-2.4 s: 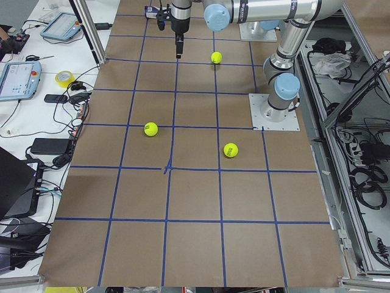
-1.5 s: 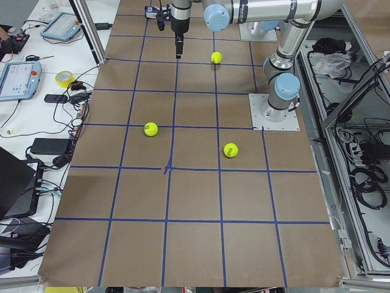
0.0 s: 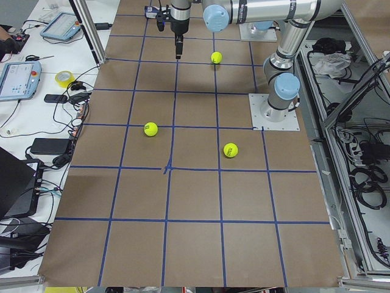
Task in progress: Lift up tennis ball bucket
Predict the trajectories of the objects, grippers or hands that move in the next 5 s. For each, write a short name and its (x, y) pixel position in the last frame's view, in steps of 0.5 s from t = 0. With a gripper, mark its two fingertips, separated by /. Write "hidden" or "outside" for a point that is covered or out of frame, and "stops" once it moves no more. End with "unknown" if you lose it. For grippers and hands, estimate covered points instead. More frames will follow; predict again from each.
white and blue tennis ball can: (158, 13) (158, 13) (158, 13) (158, 13) (158, 13) (158, 13) (157, 12) (157, 11) (154, 20) (157, 30) (160, 41)
robot's right gripper: outside (155, 5)/outside (152, 11)/(156, 4) (154, 13)/(157, 6) (156, 17)/(159, 9) (156, 18)/(159, 11) (157, 17)/(158, 11) (156, 16)/(156, 11) (157, 25)/(154, 19) (159, 33)/(154, 28) (163, 41)/(154, 37)

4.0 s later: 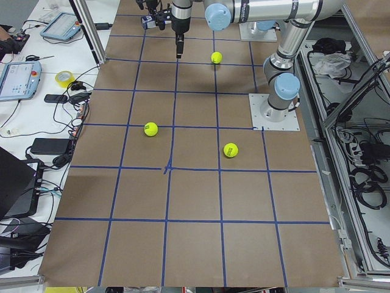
white and blue tennis ball can: (154, 21) (157, 31) (160, 41) (163, 51) (167, 59) (172, 66) (174, 71) stops
robot's left gripper: (179, 59)/(178, 46) (179, 60)/(178, 47) (178, 65)/(176, 51) (176, 70)/(173, 56) (175, 71)/(172, 57) (175, 72)/(171, 57) (175, 72)/(171, 58) (175, 72)/(171, 57) (175, 71)/(172, 56) stops
robot's right gripper: (157, 25)/(154, 20) (160, 34)/(154, 29) (163, 41)/(154, 38) (171, 55)/(161, 54) (178, 68)/(167, 68) (180, 72)/(169, 72) (180, 75)/(168, 74) (181, 75)/(167, 75) (181, 71)/(166, 70) (180, 50)/(165, 49) (172, 20)/(158, 17)

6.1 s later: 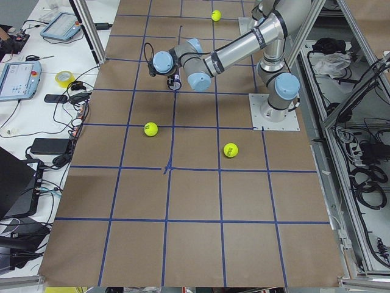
white and blue tennis ball can: (174, 73) (174, 73) (174, 73) (174, 73) (174, 73) (173, 72) (171, 71) (169, 69) (166, 62) (164, 53) (163, 52)
robot's left gripper: (173, 80)/(174, 64) (175, 84)/(175, 68) (178, 85)/(176, 69) (178, 85)/(176, 70) (177, 85)/(175, 70) (177, 83)/(175, 70) (176, 78)/(176, 75) (172, 73)/(172, 73) (162, 64)/(162, 64) (155, 54)/(155, 54) (152, 52)/(152, 52)

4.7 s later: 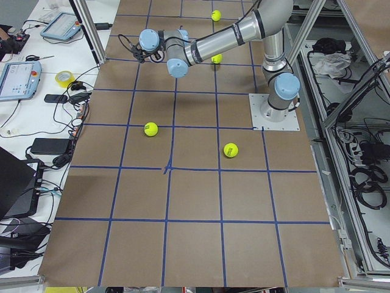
white and blue tennis ball can: (163, 48) (164, 55) (164, 62) (163, 67) (162, 69) (160, 70) stops
robot's left gripper: (153, 50)/(153, 50) (152, 52)/(152, 52) (161, 54)/(161, 54) (162, 57)/(162, 57) (160, 58)/(160, 58) (160, 59)/(160, 59) (159, 61)/(159, 50) (159, 57)/(160, 45) (163, 47)/(164, 35) (166, 51)/(167, 39) (178, 55)/(179, 43)

